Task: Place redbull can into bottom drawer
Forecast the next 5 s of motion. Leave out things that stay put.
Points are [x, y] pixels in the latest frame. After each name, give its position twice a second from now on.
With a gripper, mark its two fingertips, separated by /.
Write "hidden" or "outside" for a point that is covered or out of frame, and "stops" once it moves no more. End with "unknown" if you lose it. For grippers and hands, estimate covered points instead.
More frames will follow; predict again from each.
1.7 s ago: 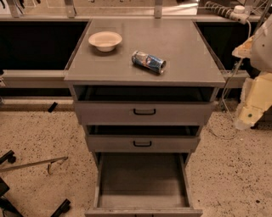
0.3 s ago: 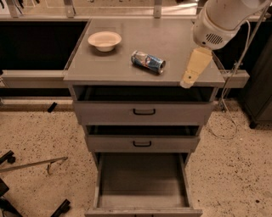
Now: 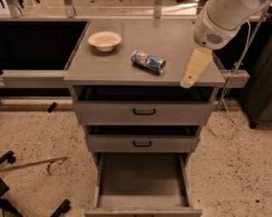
blue and silver Red Bull can: [148, 62] [148, 62] [148, 62] [148, 62] [148, 62] [148, 62] [149, 63] [150, 61] [152, 53] [157, 44] [156, 67]
robot gripper with yellow fingers: [185, 86]/[185, 77] [173, 74]/[175, 61] [160, 69]/[164, 55] [145, 68]/[152, 54] [136, 72]/[145, 56] [134, 74]/[143, 58] [135, 72]/[142, 59] [137, 66]/[142, 57] [139, 59]/[143, 47] [140, 49]/[146, 34] [139, 72]/[145, 56]

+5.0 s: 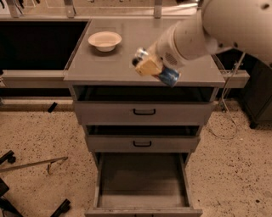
blue and silver Red Bull can: [156, 67] [154, 103] [154, 117] [154, 129] [155, 159] [156, 180] [154, 179] [150, 173] [145, 160] [141, 168] [136, 176]
robot gripper with yellow fingers: [139, 72]/[145, 56] [137, 108]/[144, 92] [136, 122]/[143, 107] [137, 134]/[144, 118] [139, 161]/[147, 147] [141, 181]/[149, 167] [140, 179]/[149, 166] [139, 173]/[148, 161] [135, 160]/[144, 149] [131, 168]/[140, 157] [128, 175]/[137, 166]

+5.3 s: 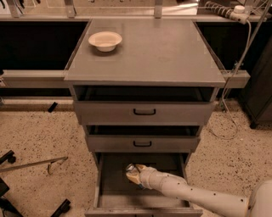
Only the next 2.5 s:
blue and silver Red Bull can: [136, 176] [140, 179] [143, 181] [144, 183] stops
robot gripper with yellow fingers: [128, 175]/[137, 166] [131, 177]/[140, 168] [135, 180]/[143, 172] [135, 181]/[143, 173] stops

